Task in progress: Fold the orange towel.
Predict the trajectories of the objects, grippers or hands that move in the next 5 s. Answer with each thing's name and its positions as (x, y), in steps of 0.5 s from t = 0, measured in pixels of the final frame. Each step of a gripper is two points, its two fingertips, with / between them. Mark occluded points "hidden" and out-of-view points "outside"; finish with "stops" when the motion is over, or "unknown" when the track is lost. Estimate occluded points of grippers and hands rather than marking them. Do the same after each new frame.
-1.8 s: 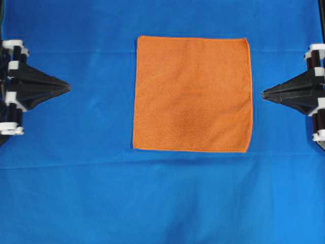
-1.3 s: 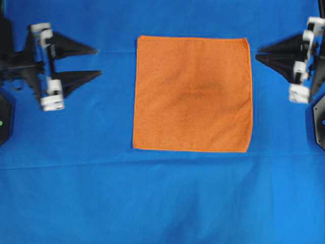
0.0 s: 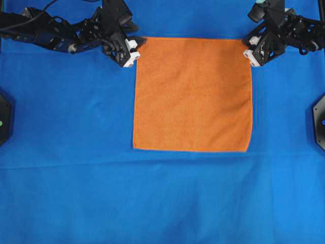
orange towel: (193, 94) (193, 94) (195, 89) (195, 95) (195, 110) (195, 118) stops
robot's left gripper: (141, 27)/(148, 39) (145, 40)/(147, 42) (144, 30)/(145, 32) (144, 41)/(145, 44) (142, 98)/(142, 101) (140, 131)/(140, 134) (140, 131)/(140, 135) (139, 120)/(137, 144) (138, 81)/(141, 103) (141, 77)/(145, 98) (140, 79)/(144, 98)
robot's right gripper: (240, 44)/(253, 30) (242, 40)/(248, 34) (248, 31)/(254, 25) (249, 41)/(255, 34) (254, 93)/(258, 86) (252, 130)/(255, 122) (250, 137)/(253, 129) (248, 146)/(256, 120) (249, 102)/(262, 79) (243, 102)/(256, 80) (241, 104)/(253, 82)

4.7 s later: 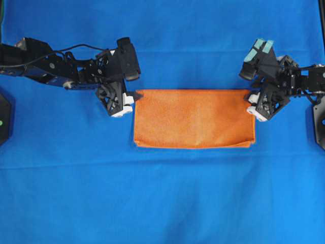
orange towel: (194, 119) (194, 118) (195, 117) (193, 110) (193, 97) (193, 89) (192, 84) (191, 79) (226, 82) (214, 88) (199, 91)
robot's left gripper: (139, 78)/(143, 98) (140, 84)/(143, 96) (143, 95)/(143, 97) (138, 85)/(139, 88) (134, 78)/(134, 80) (143, 98)/(143, 101) (181, 132)/(181, 135) (198, 136)/(197, 139) (243, 142)/(243, 145) (217, 144)/(216, 147) (185, 148)/(185, 150)
robot's right gripper: (242, 104)/(255, 82) (242, 101)/(251, 85) (244, 97)/(249, 89) (249, 85)/(254, 77) (255, 81)/(260, 72) (243, 67)/(248, 58) (210, 22)/(215, 13) (190, 12)/(195, 2) (222, 18)/(228, 8) (205, 25)/(210, 15) (176, 34)/(180, 24)

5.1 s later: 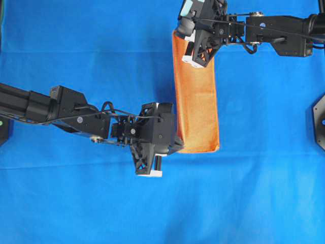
orange towel: (196, 92) (193, 90) (190, 91) (186, 92) (186, 92) (186, 92) (186, 92) (187, 91) stops
robot's left gripper: (183, 148)/(183, 150) (176, 140)/(174, 159) (154, 130)/(150, 158) (128, 96)/(126, 126) (101, 80)/(101, 110) (100, 80)/(101, 110) (139, 47)/(145, 75) (159, 24)/(168, 47) (161, 26)/(170, 45) (167, 37)/(167, 39) (168, 30)/(169, 32)
robot's right gripper: (175, 34)/(178, 25) (178, 36)/(184, 21) (184, 36)/(197, 7) (218, 68)/(230, 37) (245, 104)/(251, 74) (244, 104)/(250, 74) (230, 66)/(245, 41) (213, 52)/(228, 29) (207, 50)/(221, 31) (209, 49)/(214, 42) (211, 44)/(216, 37)

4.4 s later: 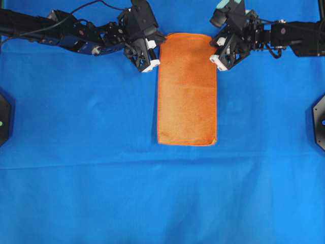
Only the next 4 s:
orange towel: (187, 89) (187, 89) (186, 89) (186, 99) (185, 113) (186, 116) stops
robot's left gripper: (167, 37)/(167, 39) (167, 33)/(168, 35) (168, 38)/(169, 40) (161, 64)/(161, 66) (159, 118)/(158, 121) (160, 129)/(159, 131) (161, 121)/(159, 139) (144, 109)/(140, 135) (97, 91)/(94, 120)
robot's right gripper: (210, 48)/(215, 41) (210, 47)/(216, 40) (209, 45)/(215, 37) (208, 73)/(213, 64) (210, 118)/(214, 109) (210, 131)/(213, 122) (202, 144)/(212, 118) (215, 131)/(224, 102) (257, 107)/(265, 75)

